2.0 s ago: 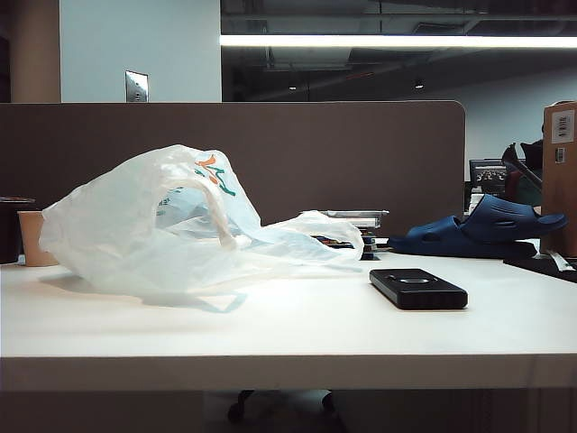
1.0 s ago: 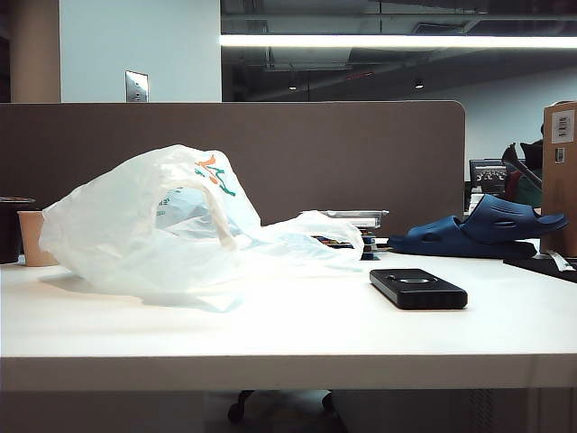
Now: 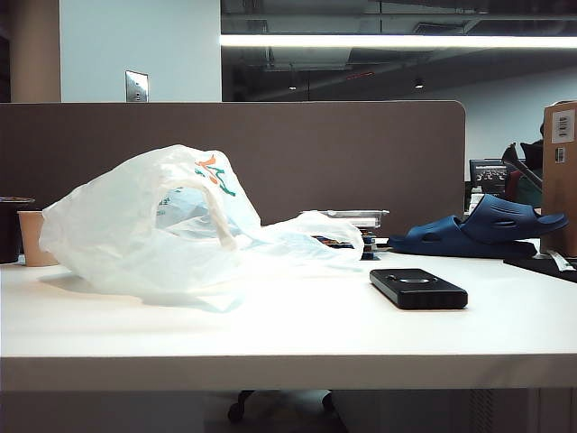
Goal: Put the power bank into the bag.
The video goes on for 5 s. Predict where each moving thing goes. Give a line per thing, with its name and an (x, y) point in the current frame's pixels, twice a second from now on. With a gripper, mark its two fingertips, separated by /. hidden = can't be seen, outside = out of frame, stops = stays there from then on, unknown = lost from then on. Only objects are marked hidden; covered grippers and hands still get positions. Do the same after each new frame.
robot's right gripper: outside outside outside (462, 27)/(471, 30) (405, 113)/(467, 131) (376, 151)/(441, 165) (378, 221)/(447, 227) (370, 252)/(438, 255) (367, 269)/(434, 272) (372, 282)/(438, 283) (374, 282)/(441, 282)

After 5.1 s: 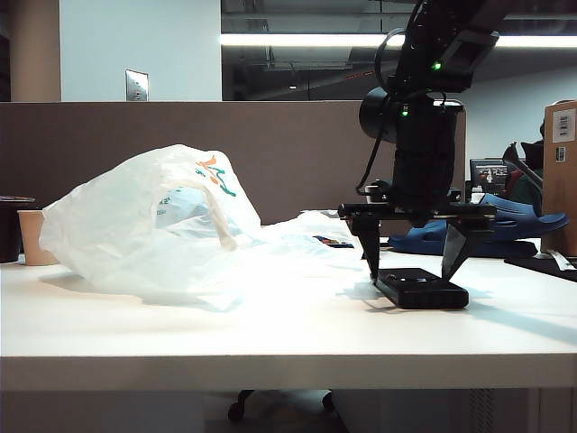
black power bank: (418, 289) (418, 289) (418, 289) (418, 289) (418, 284) (416, 266) (418, 256) (415, 243) (402, 232) (384, 202) (375, 200)
robot's left gripper: outside outside outside outside outside outside outside outside (180, 44)/(211, 40) (206, 111)/(237, 133) (202, 144)/(229, 176)
robot's right gripper: (374, 283)/(441, 283) (374, 291)/(441, 291) (378, 292)/(442, 292) (384, 291)/(436, 291) (385, 291)/(437, 290) (380, 267)/(431, 267) (382, 261)/(433, 260) (376, 244)/(426, 245) (366, 233)/(415, 237) (348, 197)/(394, 205) (344, 196)/(390, 205)

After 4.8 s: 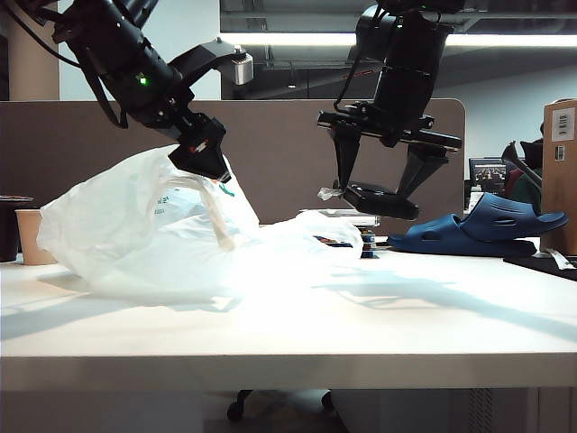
black power bank: (379, 200) (369, 200) (356, 200) (341, 197) (322, 205) (300, 242) (272, 265) (260, 271) (259, 278) (260, 280) (276, 281)
white plastic bag: (188, 227) (188, 229) (197, 225) (243, 212) (264, 207) (254, 208) (222, 207) (216, 225) (222, 232) (221, 232) (227, 225)
robot's left gripper: (201, 146)/(228, 177) (201, 148)/(228, 181) (209, 164)/(212, 167) (249, 134)/(251, 135) (264, 128)/(267, 129) (289, 110)/(290, 110) (286, 112)/(288, 112) (275, 142)/(276, 142) (249, 156)/(251, 156) (227, 164)/(229, 165) (239, 140)/(241, 140)
robot's right gripper: (344, 196)/(390, 205) (333, 195)/(379, 206) (325, 194)/(372, 207) (305, 186)/(350, 203) (289, 195)/(333, 215) (275, 221)/(316, 240) (239, 239)/(277, 262) (220, 256)/(261, 278) (231, 255)/(287, 279) (271, 220)/(330, 238) (331, 192)/(389, 200)

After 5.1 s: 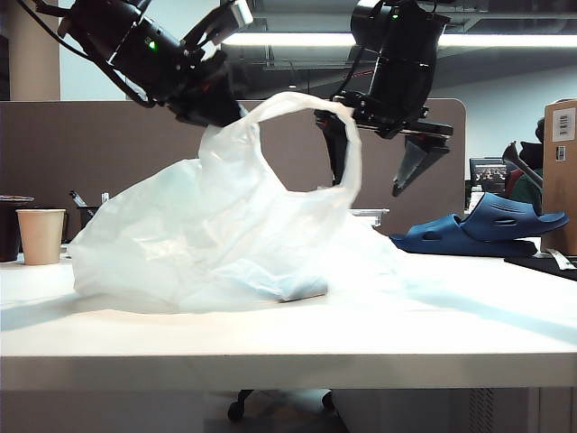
white plastic bag: (229, 223) (236, 221) (244, 220) (244, 220) (245, 221) (247, 222) (250, 223) stops
robot's left gripper: (253, 132)/(254, 132) (255, 101)/(275, 88) (228, 70)/(253, 63) (119, 22)/(123, 23) outside outside outside outside outside outside outside
robot's right gripper: (334, 189)/(391, 196) (345, 191)/(401, 195) (390, 163)/(448, 167) (467, 116)/(467, 116) (533, 58)/(533, 58) outside outside outside outside outside outside

